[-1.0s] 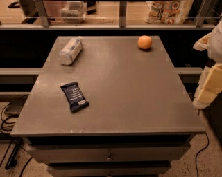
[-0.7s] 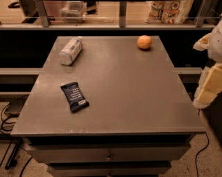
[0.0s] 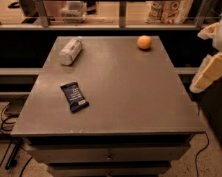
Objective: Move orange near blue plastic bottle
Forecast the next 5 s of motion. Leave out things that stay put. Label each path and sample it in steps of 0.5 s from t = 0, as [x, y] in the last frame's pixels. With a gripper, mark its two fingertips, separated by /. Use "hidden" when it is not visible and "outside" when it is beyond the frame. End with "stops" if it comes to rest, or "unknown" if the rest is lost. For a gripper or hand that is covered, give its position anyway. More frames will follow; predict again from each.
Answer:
orange: [145, 42] [145, 42] [145, 42] [145, 42] [145, 42] [145, 42] [145, 42] [145, 42] [145, 42] [143, 42] [139, 41]
robot gripper: [194, 90]/[199, 35] [184, 72]/[195, 27] [174, 53]/[191, 21] [169, 54]/[186, 23] [155, 54]/[176, 29] [147, 52]/[169, 31] [139, 51]/[162, 34] [134, 49]/[156, 36] [132, 48]/[154, 38] [131, 45]/[148, 38] [134, 41]/[139, 37]

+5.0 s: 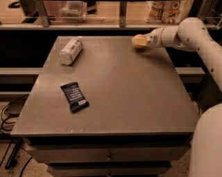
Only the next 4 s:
orange: [139, 41] [134, 36] [128, 35] [122, 37] [110, 39] [94, 47] [79, 55] [74, 57] [77, 55]
robot gripper: [134, 41]/[139, 37] [128, 37]/[132, 32] [123, 37]/[127, 31] [117, 39]/[121, 32] [105, 42]/[108, 35] [89, 49]/[92, 42] [73, 57]/[78, 50] [68, 59]/[74, 51] [70, 57]/[81, 47]

